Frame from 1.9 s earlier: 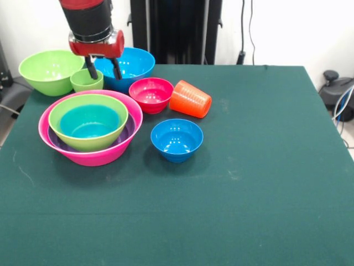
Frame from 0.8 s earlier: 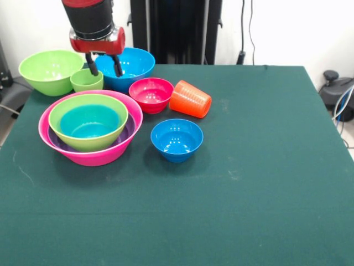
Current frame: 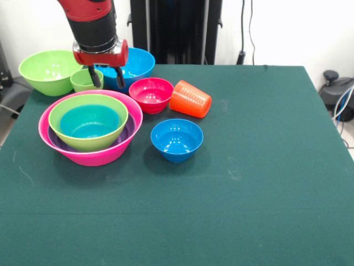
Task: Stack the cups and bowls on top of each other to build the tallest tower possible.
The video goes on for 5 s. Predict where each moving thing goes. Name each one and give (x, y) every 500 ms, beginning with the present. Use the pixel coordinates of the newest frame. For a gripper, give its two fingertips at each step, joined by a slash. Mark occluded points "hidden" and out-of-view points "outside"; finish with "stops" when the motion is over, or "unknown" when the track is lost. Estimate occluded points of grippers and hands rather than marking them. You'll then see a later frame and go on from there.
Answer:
gripper: (122, 85)/(104, 85) (116, 91)/(98, 90) (103, 82)/(85, 80) (88, 68)/(69, 65) (95, 61)/(77, 58) (106, 60)/(89, 57) (116, 65)/(100, 64) (118, 66)/(102, 65) (112, 64)/(96, 62) (108, 64)/(92, 61) (109, 65)/(92, 62)

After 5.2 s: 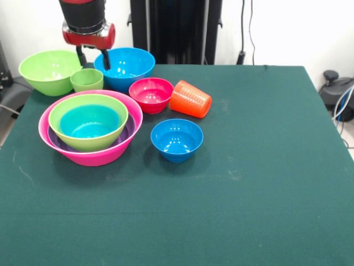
green cup: (87, 85) (87, 85) (87, 85) (87, 85) (92, 78) (92, 78) (87, 78) (86, 78) (89, 71) (98, 62) (116, 43)
large blue bowl: (124, 69) (124, 69) (124, 69) (124, 69) (131, 64) stops
gripper: (107, 69)/(90, 67) (103, 79)/(86, 77) (111, 84)/(95, 83) (113, 86)/(98, 85) (117, 86)/(102, 85) (107, 85)/(105, 85) (104, 83)/(104, 83) (103, 82)/(103, 82) (104, 73)/(104, 73) (115, 61)/(115, 61) (133, 43)/(133, 43)

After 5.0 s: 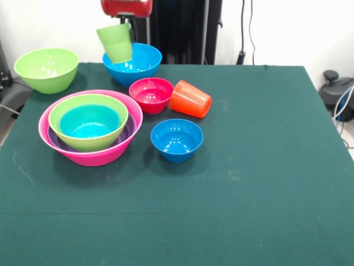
green cup: (116, 43) (120, 33) (127, 33) (129, 41) (128, 52) (120, 60) (116, 67) (112, 76) (103, 86) (100, 90) (95, 93)
gripper: (133, 43)/(133, 43) (138, 31)/(138, 31) (145, 31)/(145, 31) (149, 41)/(149, 41) (148, 49)/(148, 49) (139, 59)/(139, 59) (135, 64)/(135, 64) (131, 72)/(131, 72) (123, 83)/(123, 83) (119, 87)/(119, 87) (114, 89)/(114, 89)

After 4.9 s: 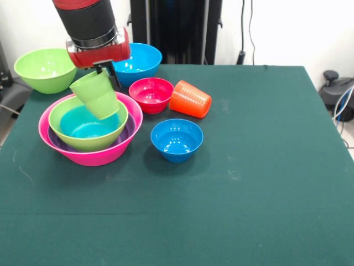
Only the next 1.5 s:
green cup: (96, 93) (92, 95) (89, 94) (87, 92)
gripper: (115, 89)/(115, 89) (111, 91)/(111, 91) (108, 88)/(108, 88) (107, 86)/(107, 86)

